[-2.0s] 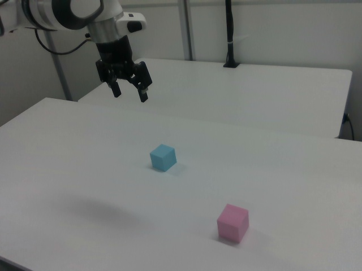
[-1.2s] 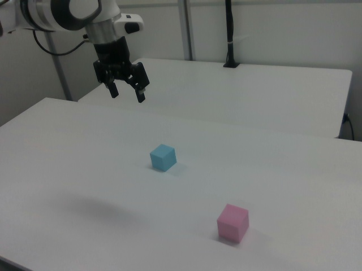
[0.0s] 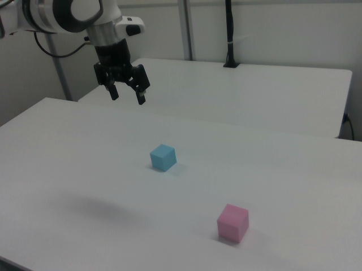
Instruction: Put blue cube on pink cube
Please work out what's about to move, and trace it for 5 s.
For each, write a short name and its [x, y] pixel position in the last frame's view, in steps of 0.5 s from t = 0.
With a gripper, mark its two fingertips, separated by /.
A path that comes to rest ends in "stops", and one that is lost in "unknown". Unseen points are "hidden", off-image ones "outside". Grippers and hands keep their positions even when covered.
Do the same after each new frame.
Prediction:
blue cube: [163, 158] [163, 158] [163, 158] [163, 158] [163, 158] [163, 158] [163, 158] [163, 158] [163, 158] [164, 158] [162, 144]
gripper: [142, 103]/[118, 99] [142, 103]/[118, 100] [138, 108]/[113, 104] [142, 113]/[117, 108] [151, 120]/[132, 111] [161, 135]/[143, 126] [166, 145]/[148, 137] [169, 151]/[151, 144] [169, 156]/[151, 149] [169, 160]/[156, 156] [167, 149]/[157, 145]

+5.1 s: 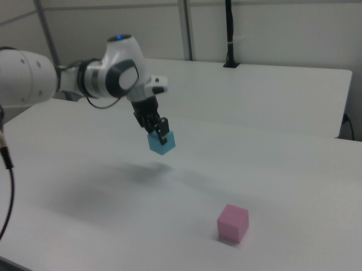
blue cube: [161, 141] [155, 123] [168, 137] [185, 156] [204, 175] [224, 194] [234, 205] stops
gripper: [165, 144]/[155, 140] [158, 123]/[148, 118] [164, 130]/[152, 125] [194, 159]/[179, 154] [225, 187]/[209, 181] [239, 201]/[224, 195] [241, 206]/[225, 200] [240, 209]/[224, 203] [246, 208]/[217, 199] [245, 205]/[215, 196] [184, 136]/[160, 126]

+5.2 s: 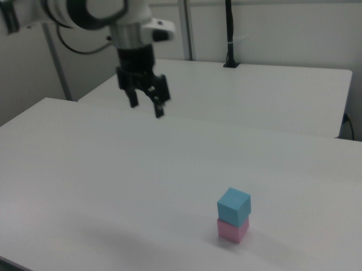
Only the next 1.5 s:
gripper: [160, 117]/[136, 107] [141, 106]/[118, 99] stops

